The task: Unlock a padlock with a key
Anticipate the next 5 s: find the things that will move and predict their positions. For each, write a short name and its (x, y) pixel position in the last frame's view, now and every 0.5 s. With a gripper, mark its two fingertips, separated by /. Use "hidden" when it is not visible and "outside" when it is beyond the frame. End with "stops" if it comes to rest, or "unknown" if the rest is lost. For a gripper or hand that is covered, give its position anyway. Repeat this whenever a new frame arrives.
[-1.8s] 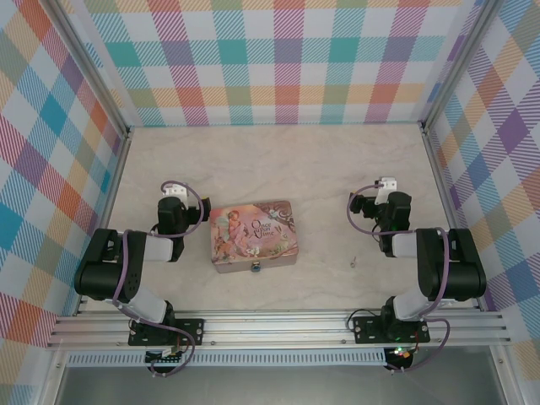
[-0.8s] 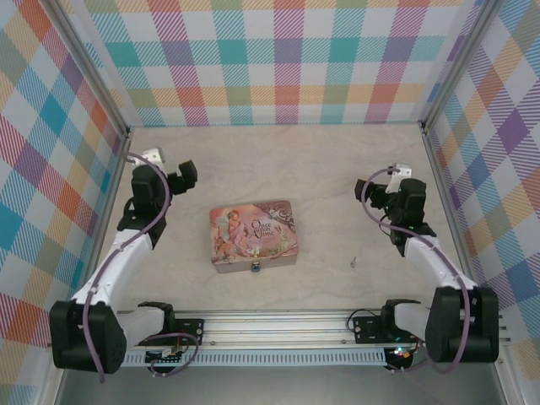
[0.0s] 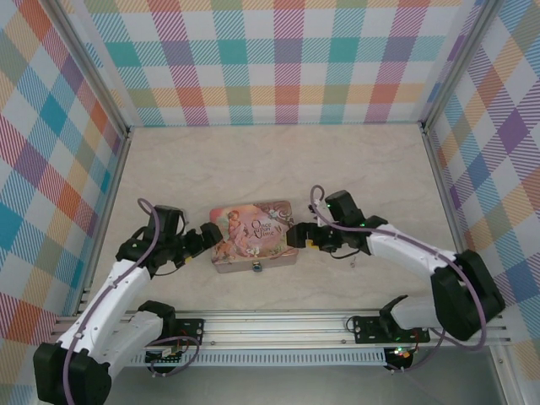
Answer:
pink illustrated tin box: (254, 235) (253, 233) (255, 217) (256, 201) stops
small blue padlock: (256, 267) (257, 265) (261, 246) (265, 227) stops
small metal key: (354, 262) (354, 262) (354, 262) (354, 262) (354, 262) (354, 262) (354, 262) hidden hidden (335, 222) (317, 204)
robot's left gripper: (192, 247)/(217, 234) (213, 249)/(238, 238) (219, 225)/(244, 214) (212, 207)/(238, 198) (197, 193)/(226, 185) (197, 193)/(226, 185) (196, 193)/(226, 185) (196, 193)/(225, 185) (196, 193)/(225, 185) (210, 188)/(236, 182) (276, 180)/(290, 181)
robot's right gripper: (288, 240)/(310, 241) (274, 229)/(295, 230) (271, 196)/(293, 198) (302, 191)/(328, 192) (347, 249)/(366, 252) (353, 254)/(363, 257) (353, 260)/(362, 263) (357, 262)/(361, 263) (357, 261)/(357, 261) (347, 237)/(348, 237) (320, 204)/(320, 204)

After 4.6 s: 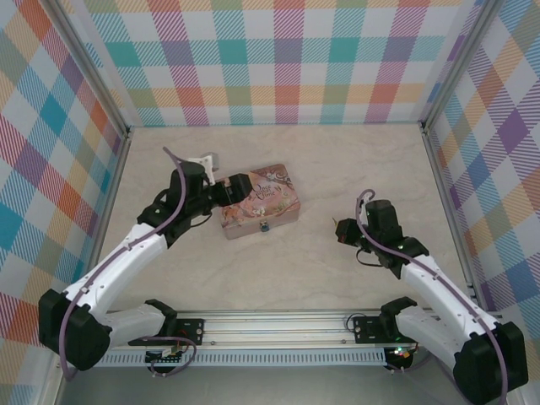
small metal key: (335, 222) (312, 200) (311, 200) (303, 199) (295, 192) (297, 194) (298, 195) (299, 195) (299, 195) (305, 198) (315, 201)
robot's left gripper: (224, 184)/(247, 179) (285, 182)/(298, 184) (306, 189)/(313, 191) (301, 187)/(301, 187) (292, 180)/(292, 180) (295, 185)/(296, 185) (297, 184)/(297, 184) (297, 184)/(297, 184) (289, 178)/(297, 184) (240, 183)/(269, 190) (242, 227)/(270, 228)
robot's right gripper: (341, 225)/(341, 225) (317, 202)/(318, 202) (312, 200)/(313, 200) (310, 203)/(316, 203) (307, 197)/(314, 189) (301, 196)/(304, 187) (297, 197)/(299, 191) (298, 194)/(299, 192) (301, 195)/(301, 195) (310, 200)/(310, 200) (319, 204)/(320, 204)

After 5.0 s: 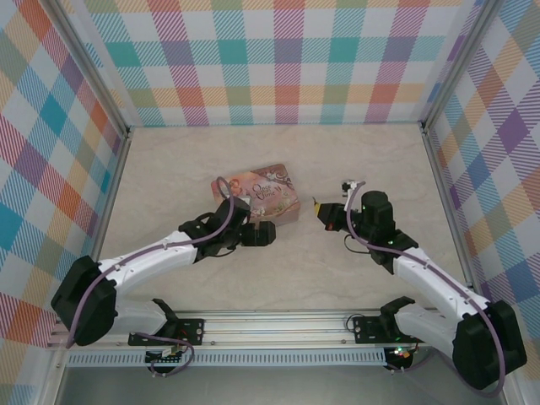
pink illustrated tin box: (256, 201) (255, 195) (255, 192) (255, 190) (255, 187) (256, 186) (257, 184) (257, 183) stops
small metal key: (315, 201) (318, 202) (320, 204) (321, 207) (322, 210) (322, 210) (322, 210) (322, 211) (322, 211) (314, 220) (305, 229)
robot's left gripper: (242, 227)/(270, 228) (236, 216)/(264, 216) (236, 210)/(260, 210) (243, 216)/(266, 218) (244, 216)/(264, 218) (247, 213)/(263, 214) (253, 209)/(264, 211) (255, 208)/(265, 208) (256, 208)/(263, 209) (258, 209)/(263, 209) (263, 207)/(268, 207)
robot's right gripper: (319, 204)/(320, 204) (324, 206)/(324, 205) (327, 213)/(327, 213) (327, 215)/(327, 215) (327, 213)/(328, 213) (327, 213)/(328, 213) (327, 214)/(327, 214) (327, 214)/(327, 214) (327, 214)/(327, 214) (325, 217)/(326, 217) (312, 231)/(312, 231)

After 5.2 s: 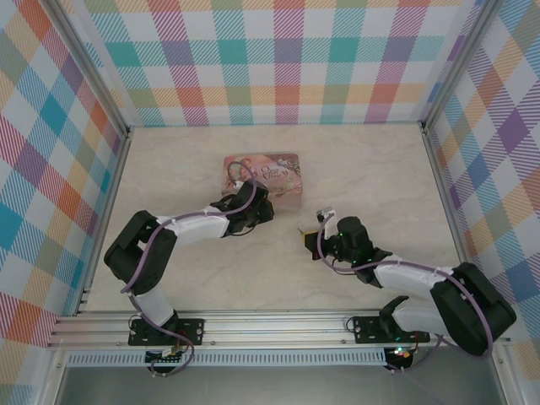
small metal key: (301, 232) (291, 224) (285, 219) (283, 216) stops
robot's left gripper: (264, 208)/(269, 207) (271, 204)/(276, 202) (272, 207)/(277, 205) stops
robot's right gripper: (306, 233)/(306, 233) (293, 224)/(293, 224) (287, 217)/(287, 217) (286, 217)/(286, 217) (283, 215)/(284, 215) (283, 213)/(284, 213) (285, 214)/(286, 214) (285, 213)/(285, 212) (284, 212)/(285, 212) (283, 211)/(283, 210) (281, 209)/(281, 208)

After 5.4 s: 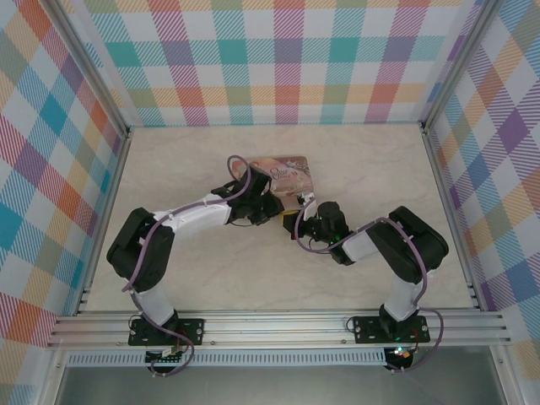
small metal key: (281, 213) (278, 216) (275, 219) (272, 222) (268, 220) stops
robot's left gripper: (277, 210)/(281, 208) (276, 213)/(283, 209) (263, 206)/(279, 196) (247, 222)/(259, 211) (252, 219)/(259, 210) (238, 196)/(248, 188) (244, 220)/(253, 212) (255, 220)/(261, 213) (260, 216)/(263, 211) (262, 214)/(265, 209) (263, 213)/(264, 210)
robot's right gripper: (283, 212)/(283, 212) (284, 215)/(284, 215) (283, 220)/(283, 220) (275, 221)/(275, 221) (270, 220)/(270, 220) stops

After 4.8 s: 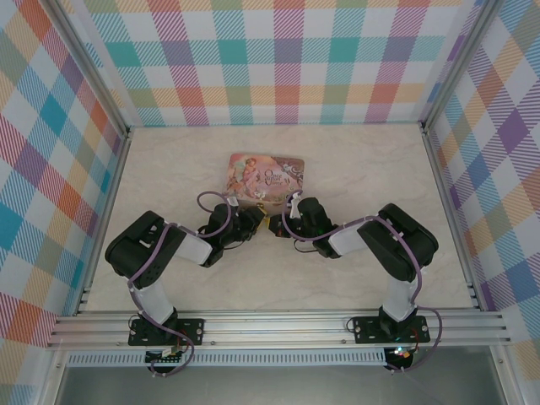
robot's right gripper: (269, 219)/(269, 219) (269, 217)/(276, 217) (280, 212)/(304, 200) (288, 212)/(310, 190) (279, 236)/(285, 218) (274, 227)/(277, 219) (271, 222)/(274, 217) stops

